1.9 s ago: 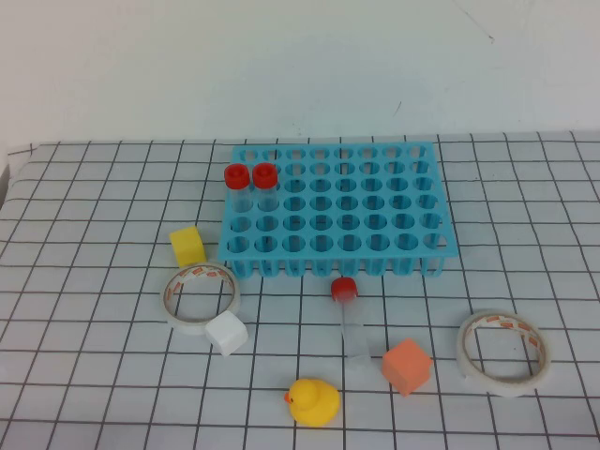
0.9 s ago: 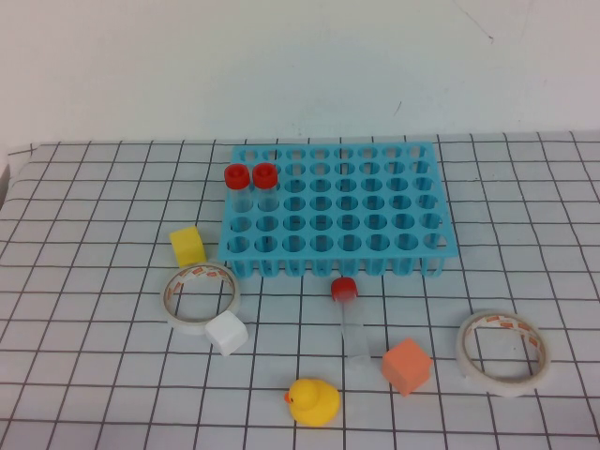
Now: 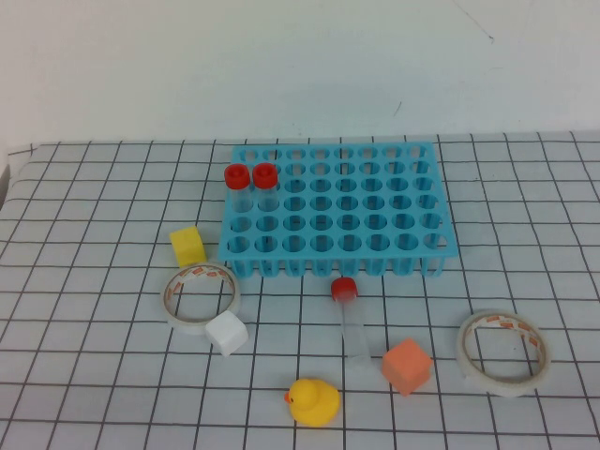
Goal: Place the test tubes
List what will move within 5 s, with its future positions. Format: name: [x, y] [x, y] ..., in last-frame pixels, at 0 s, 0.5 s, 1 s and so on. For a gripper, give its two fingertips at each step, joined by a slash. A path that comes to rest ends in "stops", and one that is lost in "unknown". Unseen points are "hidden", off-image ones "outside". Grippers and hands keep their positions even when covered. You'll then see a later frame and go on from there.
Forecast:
clear test tube with red cap: [351, 321] [351, 321] [351, 321] [351, 321] [351, 321] [351, 321] [351, 321] [339, 324] [318, 280] [225, 192] [185, 195]
right gripper: outside outside outside outside [535, 296]/[557, 267] [364, 315]/[395, 297] [336, 329]/[365, 311] [339, 353]/[362, 333] [321, 314]/[341, 294] [218, 224]/[240, 198] [176, 231]/[201, 200]

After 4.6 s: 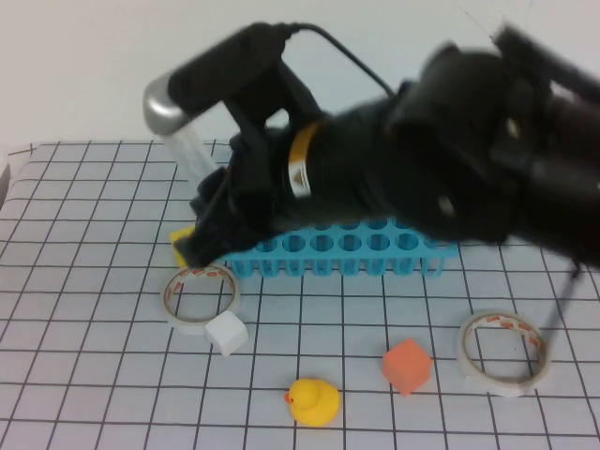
clear test tube with red cap: [202, 173] [181, 200] [159, 227] [137, 253] [160, 205] [195, 160] [253, 141] [275, 130] [262, 96] [230, 88] [245, 109]
left gripper: outside outside outside [172, 221]/[133, 201] [192, 171]/[162, 158] [225, 124]/[202, 117] [283, 107]/[261, 99] [308, 96]/[285, 88] [298, 56]/[272, 49] [262, 44]/[234, 39] [270, 70]/[238, 67]
right gripper: [194, 204]/[216, 176] [171, 238]/[198, 206] [148, 272]/[179, 236] [125, 306]/[161, 266] [375, 294]/[401, 267] [576, 285]/[592, 268] outside outside outside outside outside

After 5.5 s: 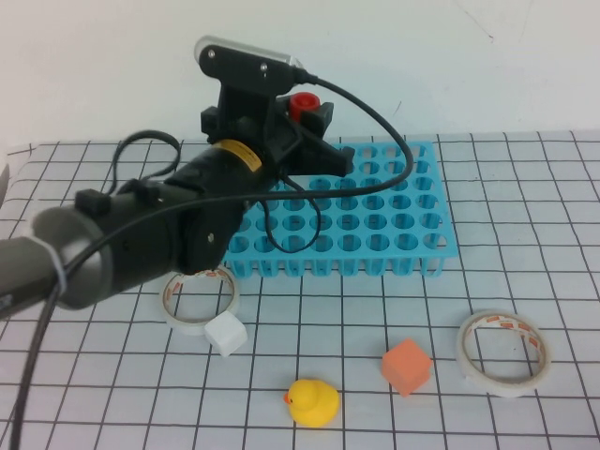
clear test tube with red cap: [304, 149] [298, 160] [282, 166] [290, 171] [290, 171] [294, 172] [298, 173] [296, 173] [294, 174] [293, 180] [294, 188]
left gripper: [327, 111]/[296, 109] [319, 121]/[288, 121] [299, 126]/[269, 127] [307, 132]/[277, 134] [307, 133]/[277, 134] [312, 135]/[282, 135] [317, 136]/[287, 136] [315, 136]/[285, 135] [311, 137]/[281, 137] [312, 146]/[281, 145] outside

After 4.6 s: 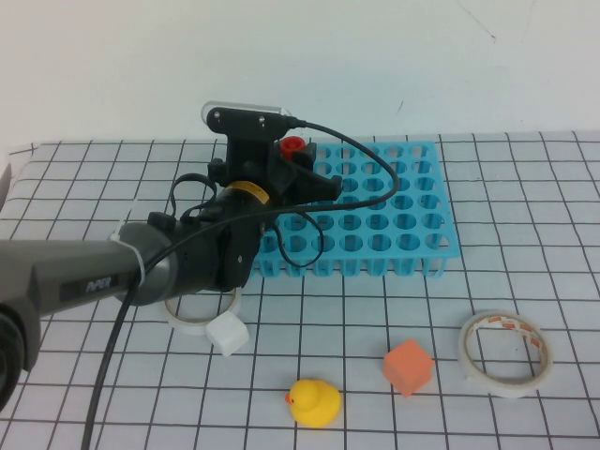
clear test tube with red cap: [293, 182] [294, 189] [294, 197] stops

